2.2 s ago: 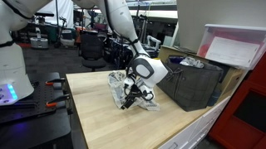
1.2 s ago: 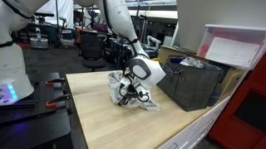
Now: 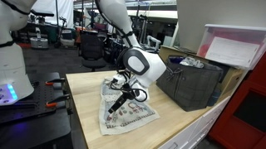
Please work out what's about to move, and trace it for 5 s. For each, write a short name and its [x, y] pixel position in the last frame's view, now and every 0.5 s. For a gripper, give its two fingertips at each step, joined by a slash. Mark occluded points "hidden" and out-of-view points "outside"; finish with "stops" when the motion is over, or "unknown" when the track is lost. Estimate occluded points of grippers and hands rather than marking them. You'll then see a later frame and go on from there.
snowman-patterned towel: [123, 108] [123, 108] [123, 108] [123, 108] [123, 108] [123, 107] [123, 107] [123, 107] [123, 106] [121, 103] [118, 101]
gripper: [110, 113]/[115, 106] [117, 96]/[118, 89] [120, 87]/[116, 82] [120, 85]/[116, 80] [123, 83]/[119, 78] [115, 79]/[111, 74] [112, 79]/[108, 74] [109, 82]/[105, 77] [108, 80]/[107, 78] [100, 77]/[100, 76] [92, 73]/[91, 72]

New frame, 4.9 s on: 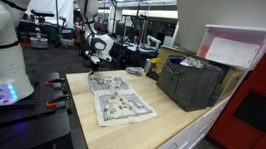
gripper: [92, 74]/[92, 73] [99, 72]/[95, 69] [115, 74]/[110, 69] [119, 78]/[115, 74] [121, 79]/[119, 77] [122, 74]/[122, 74] [125, 70]/[123, 69] [129, 71]/[124, 68] [125, 72]/[121, 68] [125, 71]/[121, 68] [137, 70]/[131, 68]

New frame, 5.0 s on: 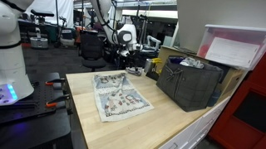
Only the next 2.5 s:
gripper: [137, 70]/[131, 68] [139, 69]/[132, 67] [130, 67]/[123, 64] [124, 64]/[118, 61] [124, 59]/[117, 56] [122, 49]/[116, 48]

